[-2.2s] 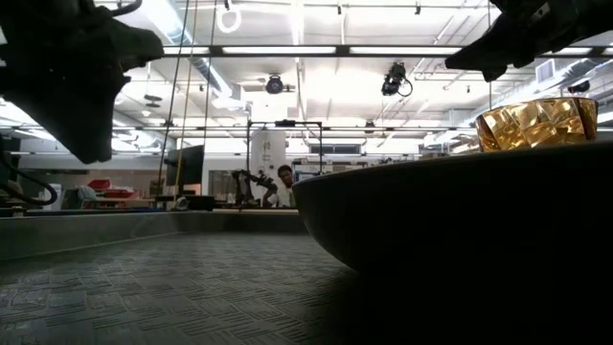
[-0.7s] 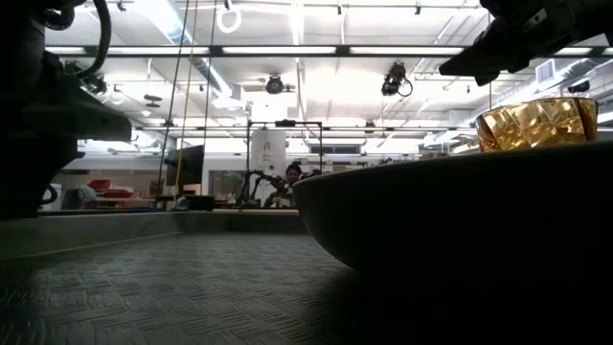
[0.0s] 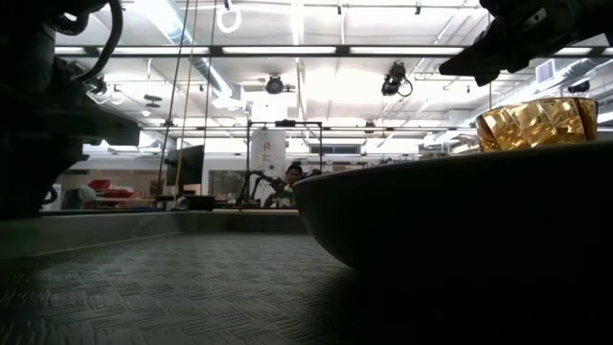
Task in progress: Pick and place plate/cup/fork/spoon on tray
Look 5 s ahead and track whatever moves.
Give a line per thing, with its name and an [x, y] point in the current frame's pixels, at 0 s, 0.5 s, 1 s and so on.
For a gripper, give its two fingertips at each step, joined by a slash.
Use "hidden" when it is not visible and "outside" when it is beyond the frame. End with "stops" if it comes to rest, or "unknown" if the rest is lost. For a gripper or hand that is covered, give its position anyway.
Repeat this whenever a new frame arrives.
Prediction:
fork with orange handle: hidden hidden [27, 211] [90, 181] [154, 151] [170, 199] [170, 214] [170, 245] [170, 260] stops
robot's left gripper: outside outside [25, 216]/[28, 215] [143, 167]/[145, 166] [218, 163]/[222, 160] [238, 197]/[242, 196] [229, 210]/[234, 208] [219, 211]/[242, 204] [5, 149]/[9, 149] outside outside

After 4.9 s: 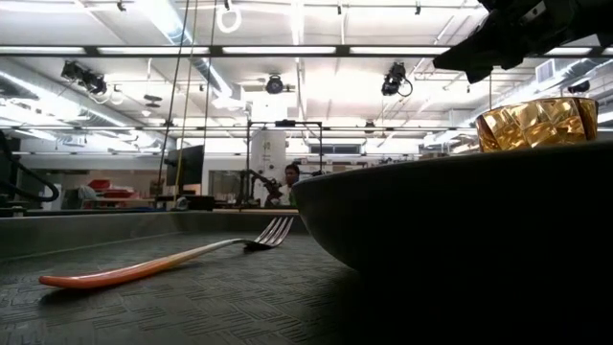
spoon with wooden handle: hidden hidden hidden hidden hidden [55, 162] [101, 162] [111, 226] [111, 250] stops
robot's left gripper: outside outside outside outside outside outside/[14, 161] [150, 164]/[163, 157] [131, 233]/[147, 226] [123, 225]/[159, 210] [251, 167]/[272, 154] [327, 189]/[342, 178]

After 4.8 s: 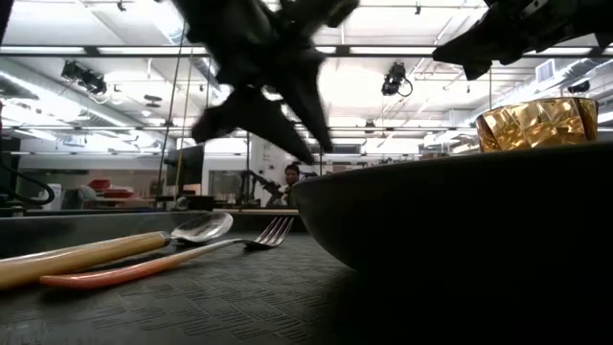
robot's left gripper: [313, 161]/[329, 149] [317, 204]/[326, 198] [292, 217]/[300, 213] [286, 214]/[293, 211] [363, 99]/[366, 99] [322, 95]/[322, 96] [300, 47]/[300, 47] [287, 48]/[287, 48] [276, 5]/[275, 4] outside outside
robot's right gripper: [436, 57]/[436, 58] [436, 55]/[435, 55] [436, 55]/[435, 56] [436, 55]/[435, 56] outside outside [473, 28]/[473, 28] [477, 40]/[476, 41] [473, 44]/[472, 45] stops

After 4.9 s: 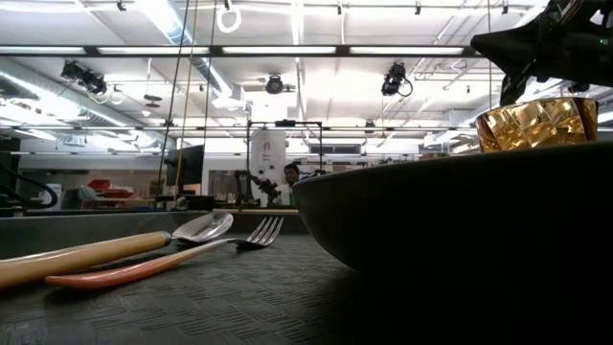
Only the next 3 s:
robot's left gripper: outside outside [109, 57]/[108, 57] [120, 88]/[119, 88] [128, 87]/[126, 87] stops

